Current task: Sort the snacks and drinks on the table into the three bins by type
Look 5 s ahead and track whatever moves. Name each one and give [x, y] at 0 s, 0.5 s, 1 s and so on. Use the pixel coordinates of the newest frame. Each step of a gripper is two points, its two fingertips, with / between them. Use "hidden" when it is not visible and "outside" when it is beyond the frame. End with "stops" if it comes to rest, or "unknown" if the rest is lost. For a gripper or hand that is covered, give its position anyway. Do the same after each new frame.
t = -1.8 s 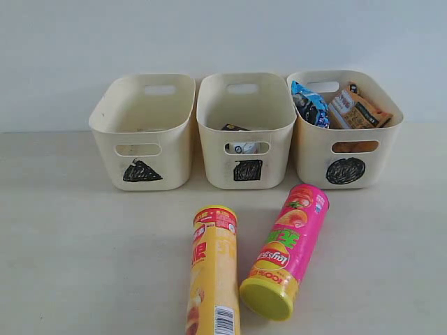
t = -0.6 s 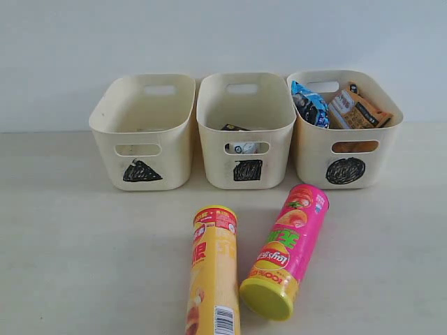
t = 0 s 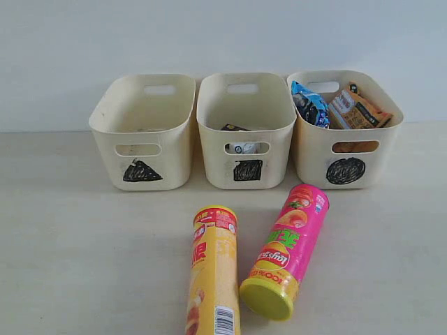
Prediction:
yellow chips can: [213, 276] [213, 276] [213, 276] [213, 276] [213, 276] [213, 276] [213, 276] [213, 276] [213, 276] [211, 278] [195, 280]
robot's left gripper: outside outside outside outside outside outside [71, 194]/[74, 196] [185, 186]/[209, 196] [184, 213]/[238, 227] [189, 228]/[241, 241] [188, 242]/[239, 255]

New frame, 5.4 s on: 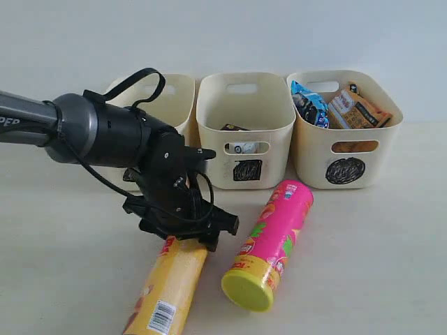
yellow chips can: [171, 278] [143, 229] [116, 180] [88, 131] [107, 120] [126, 110] [143, 105] [161, 108] [173, 109] stops
pink chips can with yellow lid: [270, 244] [266, 243] [263, 241] stops
robot's left gripper: [177, 240]/[219, 249] [169, 239]/[208, 250] [136, 177]/[175, 195] [73, 78]/[116, 89] outside [118, 57]/[152, 64] [120, 60]/[160, 68] [98, 27]/[123, 37] [135, 92]/[139, 93] [232, 167]/[235, 170] [236, 203]/[286, 245]

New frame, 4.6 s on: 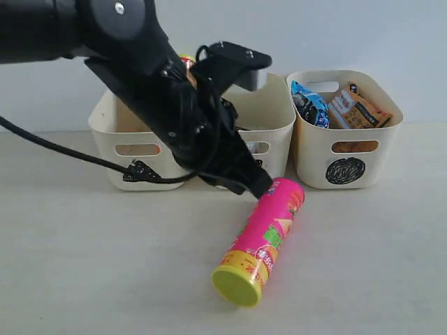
pink chips can with yellow lid: [260, 241] [260, 241] [261, 241] [260, 240] [260, 210] [208, 127] [139, 58] [125, 55] [131, 73] [139, 126] [142, 140]
robot's left gripper: [241, 184]/[245, 187] [239, 205]/[292, 245] [249, 205]/[297, 238] [247, 225]/[293, 257] [254, 222]/[284, 247] [210, 132]/[244, 156] [118, 57]/[156, 65] [134, 63]/[166, 66] [124, 80]/[155, 82] [119, 76]/[159, 78] [121, 49]/[124, 49]

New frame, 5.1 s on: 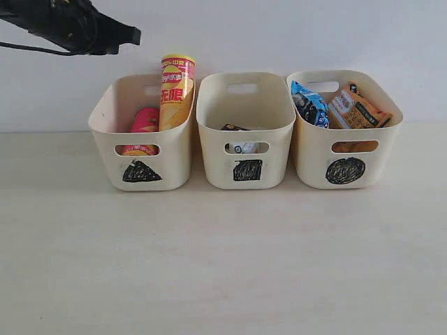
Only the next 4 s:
robot's left gripper: [116, 48]/[119, 48] [72, 66]/[75, 67] outside outside outside outside outside outside outside

